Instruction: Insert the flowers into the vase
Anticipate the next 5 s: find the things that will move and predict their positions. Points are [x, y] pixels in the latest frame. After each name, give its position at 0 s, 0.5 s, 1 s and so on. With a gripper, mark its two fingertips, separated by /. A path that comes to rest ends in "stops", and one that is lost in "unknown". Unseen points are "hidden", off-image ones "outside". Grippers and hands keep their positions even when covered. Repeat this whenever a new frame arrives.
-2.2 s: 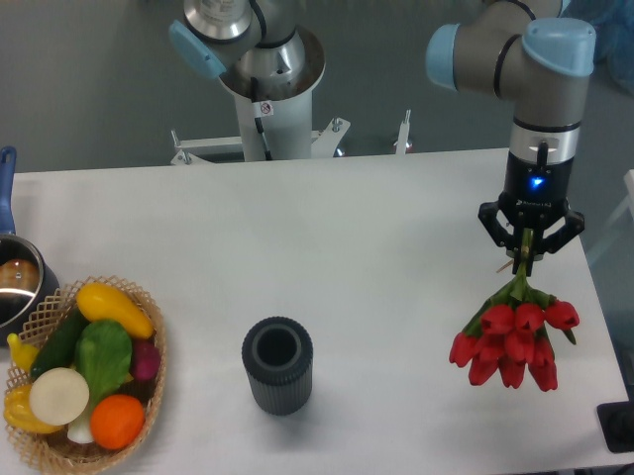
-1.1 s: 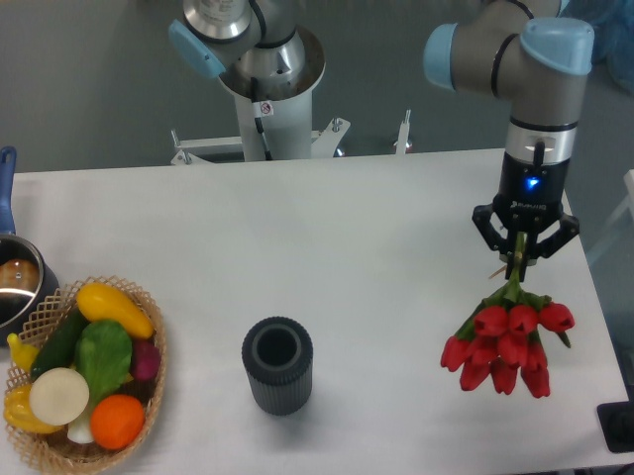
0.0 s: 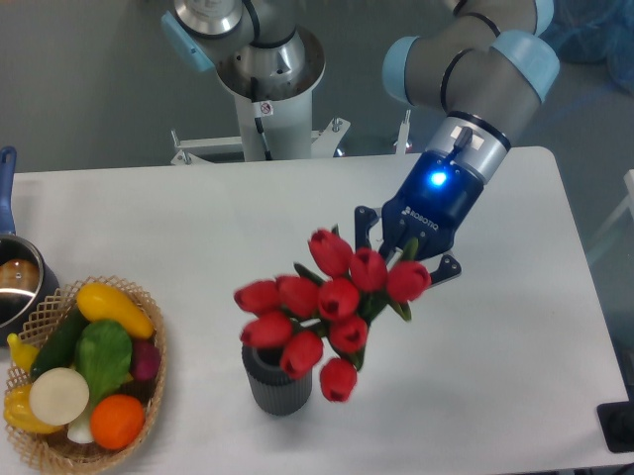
red tulip bouquet: [329, 311] [288, 235] [281, 222] [279, 229] [279, 241] [279, 253] [277, 265] [274, 273] [273, 278] [270, 284] [273, 290]
gripper: [368, 314]/[357, 308] [322, 288]/[313, 280] [298, 279]/[290, 270] [285, 303]/[278, 295] [281, 307]/[274, 298] [280, 316]/[273, 307] [275, 322]/[268, 313] [274, 329]/[267, 320] [274, 329]/[267, 320] [268, 336]/[262, 327] [269, 336]/[262, 327]

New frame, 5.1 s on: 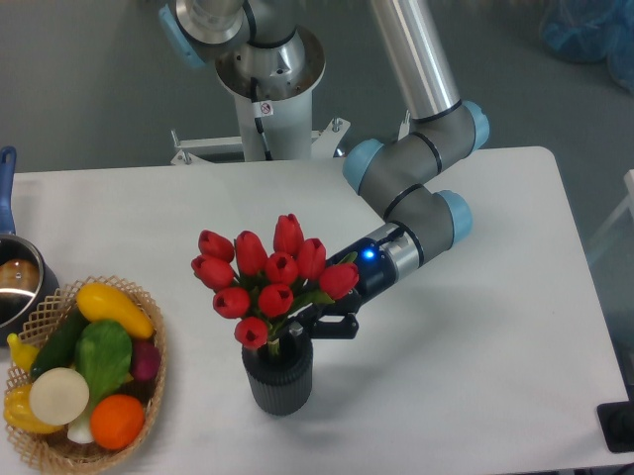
red tulip bouquet: [273, 291] [278, 297] [282, 299] [300, 294] [313, 295] [317, 302] [281, 326] [257, 330] stops
gripper: [273, 335]/[266, 326] [274, 337]/[266, 326] [282, 345]/[273, 334] [288, 347]/[275, 332] [289, 350]/[274, 331] [299, 354]/[272, 321] [301, 355]/[270, 317] [310, 357]/[269, 308] [324, 345]/[281, 299] [385, 306]/[333, 266] [459, 261]/[396, 232]

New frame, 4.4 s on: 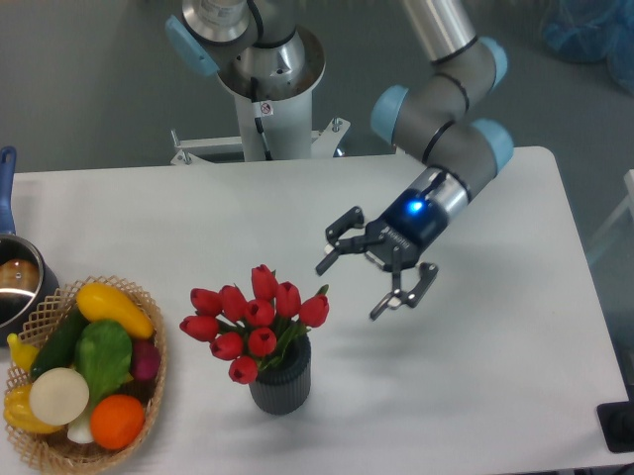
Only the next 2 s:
red tulip bouquet: [257, 330] [257, 330] [249, 323] [236, 311] [223, 300]
dark gray ribbed vase: [278, 366] [278, 366] [271, 363] [259, 357] [247, 351]
gripper: [370, 315]/[320, 273] [437, 272]/[377, 239] [548, 200]/[481, 191] [629, 110]/[560, 118] [632, 32]/[567, 34]

